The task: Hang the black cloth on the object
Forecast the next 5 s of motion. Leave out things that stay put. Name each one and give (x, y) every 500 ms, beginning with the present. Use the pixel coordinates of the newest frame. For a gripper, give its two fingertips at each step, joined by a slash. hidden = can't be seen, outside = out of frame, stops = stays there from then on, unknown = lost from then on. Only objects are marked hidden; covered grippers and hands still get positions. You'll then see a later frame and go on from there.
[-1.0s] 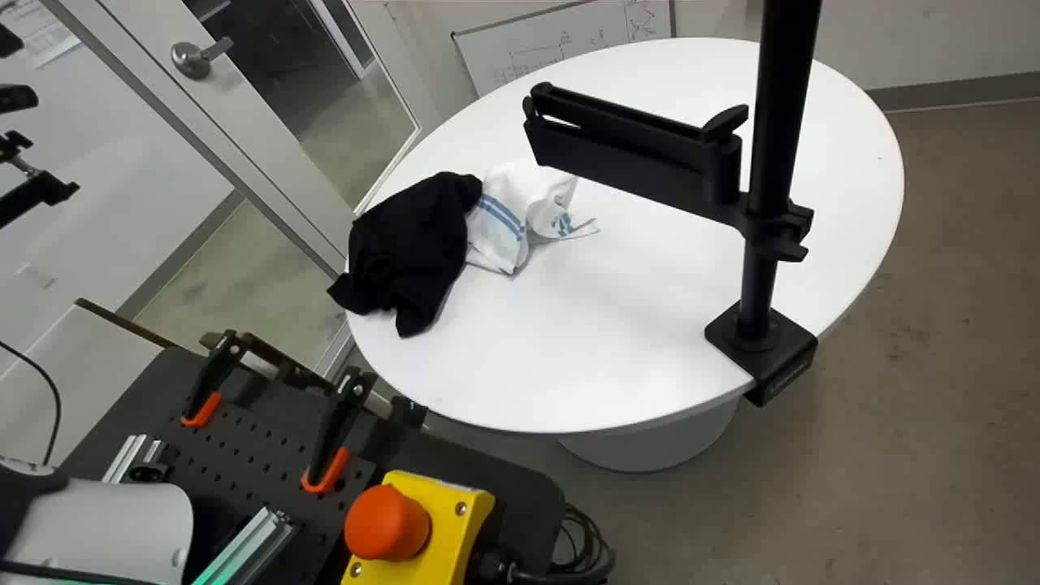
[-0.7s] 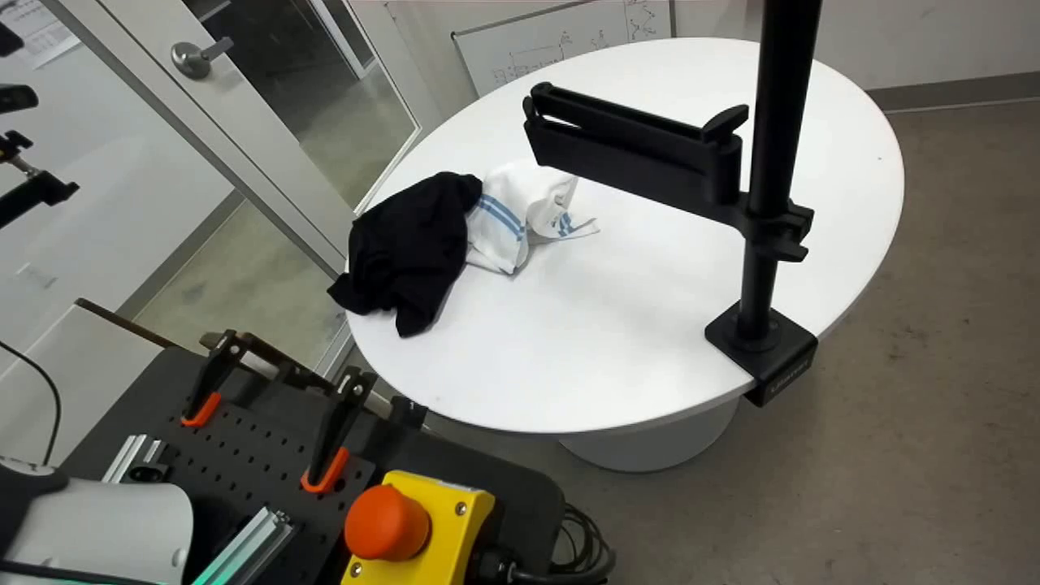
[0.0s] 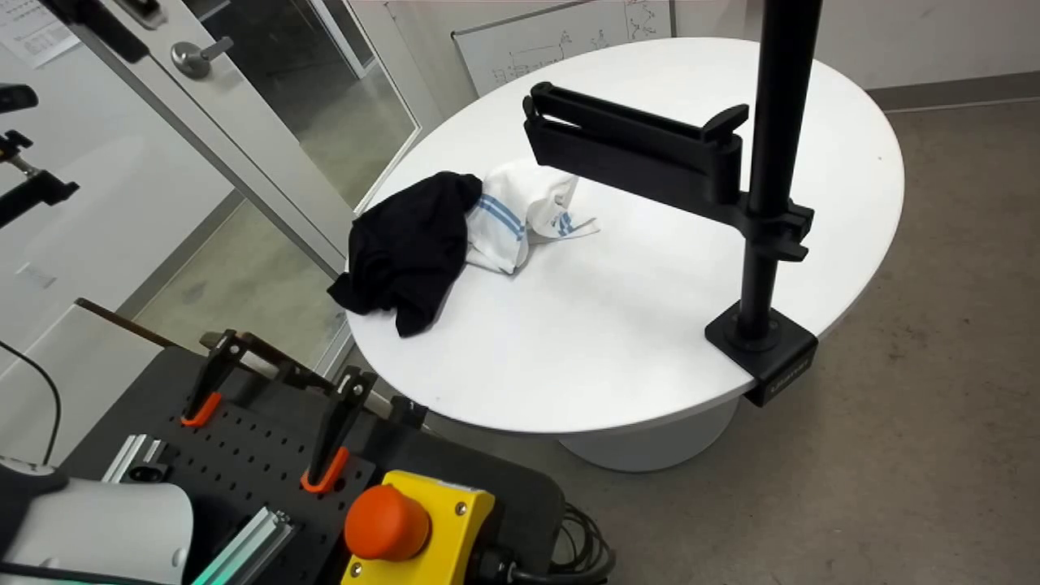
black cloth: (406, 250) (406, 250) (406, 250) (406, 250) (406, 250) (406, 250) (406, 250) (408, 248) (409, 245) (391, 231) (360, 209)
gripper: (165, 24)/(149, 57) (295, 87)/(262, 106) (372, 113)/(341, 124) (399, 151)/(374, 157) (413, 177)/(391, 183) (422, 178)/(402, 183) (432, 191)/(419, 194) (433, 193)/(431, 193) (423, 175)/(422, 175) (377, 150)/(377, 150) (310, 117)/(310, 117)

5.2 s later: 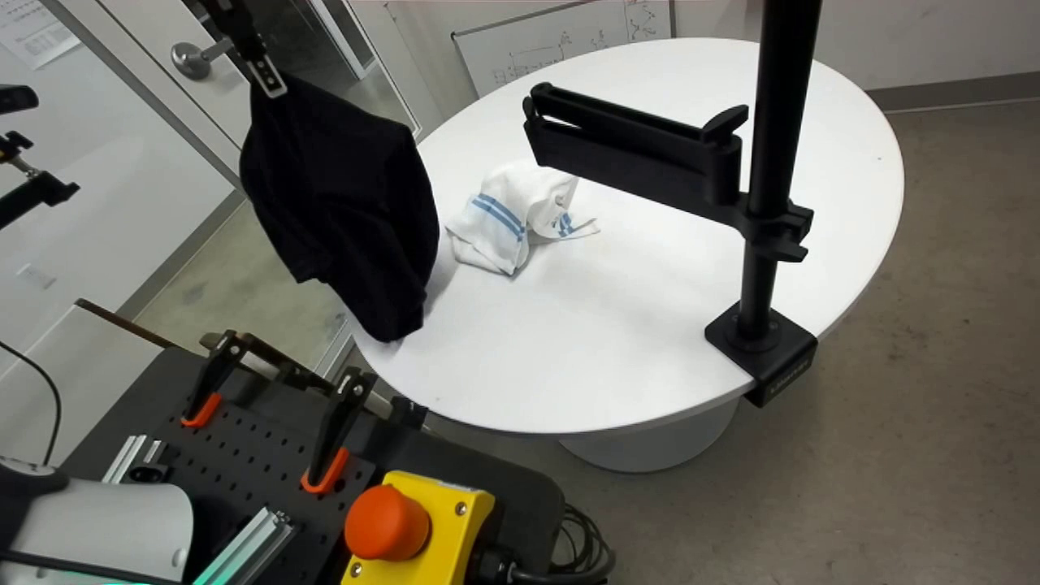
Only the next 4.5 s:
black cloth: (344, 198) (348, 180) (351, 161) (367, 144) (432, 130) (498, 117) (544, 104) (572, 95) (587, 108) (601, 164)
gripper: (283, 93)/(283, 93) outside outside outside outside outside outside outside outside outside

